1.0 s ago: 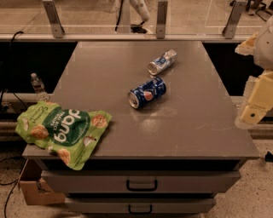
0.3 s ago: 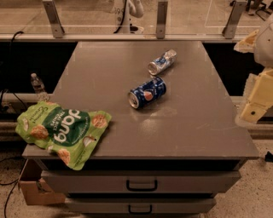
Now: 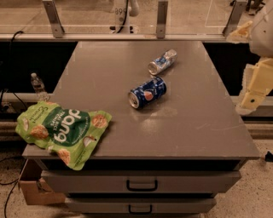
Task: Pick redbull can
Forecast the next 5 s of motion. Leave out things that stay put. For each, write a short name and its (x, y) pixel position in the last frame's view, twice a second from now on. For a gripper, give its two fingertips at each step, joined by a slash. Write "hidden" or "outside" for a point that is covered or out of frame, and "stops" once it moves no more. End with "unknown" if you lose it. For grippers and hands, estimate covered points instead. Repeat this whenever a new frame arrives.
robot gripper with yellow fingers: (227, 40)/(242, 112) (210, 31)/(237, 96) (198, 28)/(230, 88) (182, 31)/(216, 85) (168, 36)/(205, 81) (164, 38)/(200, 80) (160, 41)/(196, 78) (156, 44)/(192, 78) (152, 48)/(188, 80) (148, 51)/(184, 81) (150, 55)/(180, 80)

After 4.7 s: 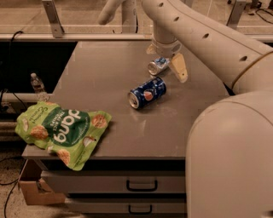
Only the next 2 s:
silver and blue Red Bull can: (163, 62) (166, 62) (169, 62) (171, 60) (171, 51)
robot gripper with yellow fingers: (147, 52)/(183, 82) (151, 57)/(179, 80) (156, 61)/(174, 77) (159, 61)/(171, 73) (159, 52)/(171, 64)

